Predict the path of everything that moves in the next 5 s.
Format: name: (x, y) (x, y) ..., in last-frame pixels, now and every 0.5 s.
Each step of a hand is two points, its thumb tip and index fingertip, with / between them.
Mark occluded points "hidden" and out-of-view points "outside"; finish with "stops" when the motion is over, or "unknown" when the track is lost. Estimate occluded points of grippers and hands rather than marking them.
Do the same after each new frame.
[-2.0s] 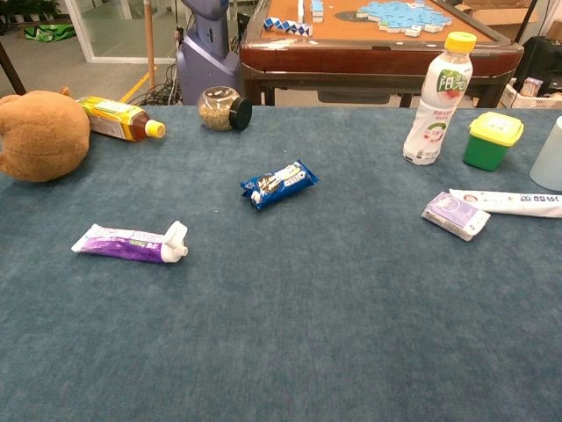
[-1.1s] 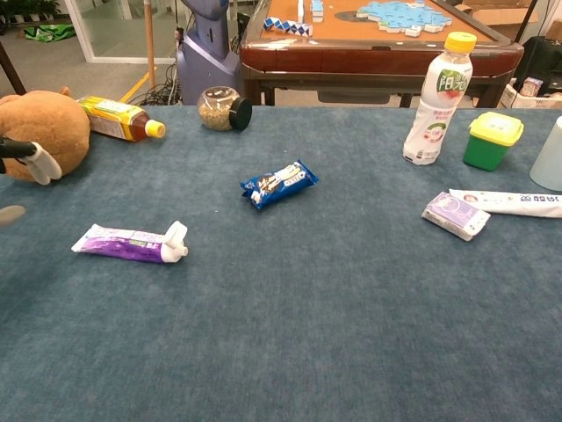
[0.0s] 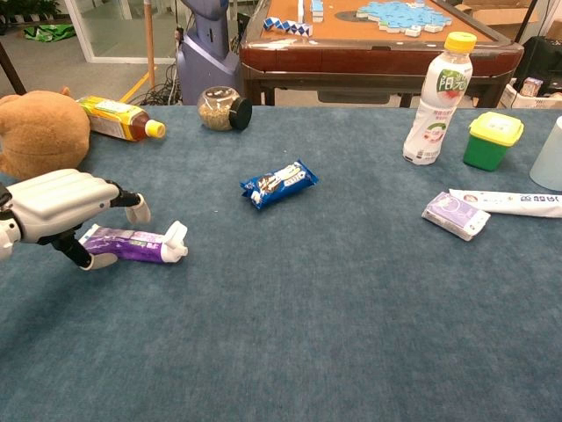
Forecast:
purple toothpaste tube with white flip cap: (133, 244) (133, 244) (130, 241) (140, 218) (181, 192) (209, 187) (222, 194) (220, 192) (217, 184) (212, 185) (218, 169)
left robot hand: (116, 258)/(146, 221) (120, 258)/(141, 229) (122, 251)/(133, 231) (132, 226)/(137, 208) (170, 202)/(176, 179) (198, 198)/(203, 174) (210, 205)/(215, 181) (207, 202)/(212, 178) (203, 193)/(207, 170) (195, 194)/(200, 171) (203, 179)/(205, 154)
right robot hand: outside outside outside outside (520, 105)/(451, 44) (398, 141)/(350, 95) (311, 167)/(273, 126) (309, 187)/(275, 150) (323, 196)/(292, 161) (328, 181)/(295, 128) (290, 139)/(273, 60)

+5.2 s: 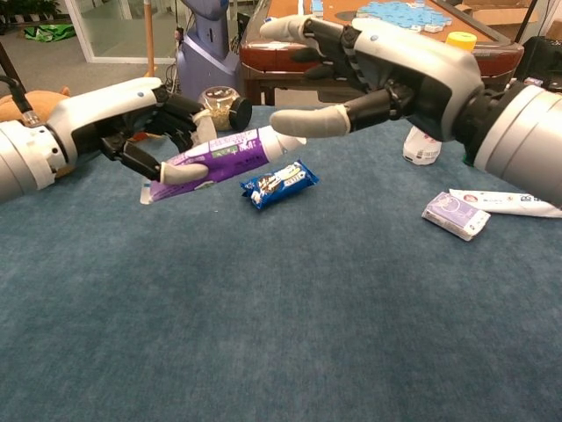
purple toothpaste tube with white flip cap: (222, 160) (228, 154) (228, 155) (227, 159) (227, 156) (223, 153) (221, 154) (216, 158) (202, 183) (185, 217) (179, 229)
left robot hand: (207, 171)/(209, 146) (215, 165)/(215, 139) (215, 166)/(215, 140) (215, 170)/(214, 144) (218, 166)/(216, 140) (216, 163)/(213, 137) (215, 165)/(212, 139) (208, 169)/(204, 143) (194, 191)/(194, 169) (177, 219)/(187, 200) (166, 225)/(196, 200)
right robot hand: (271, 120)/(262, 30) (231, 105)/(233, 34) (212, 107)/(216, 46) (202, 103)/(209, 44) (194, 87)/(205, 33) (191, 77)/(204, 23) (184, 74)/(196, 18) (184, 82)/(192, 17) (240, 76)/(241, 10) (325, 59)/(322, 0) (384, 64)/(373, 0)

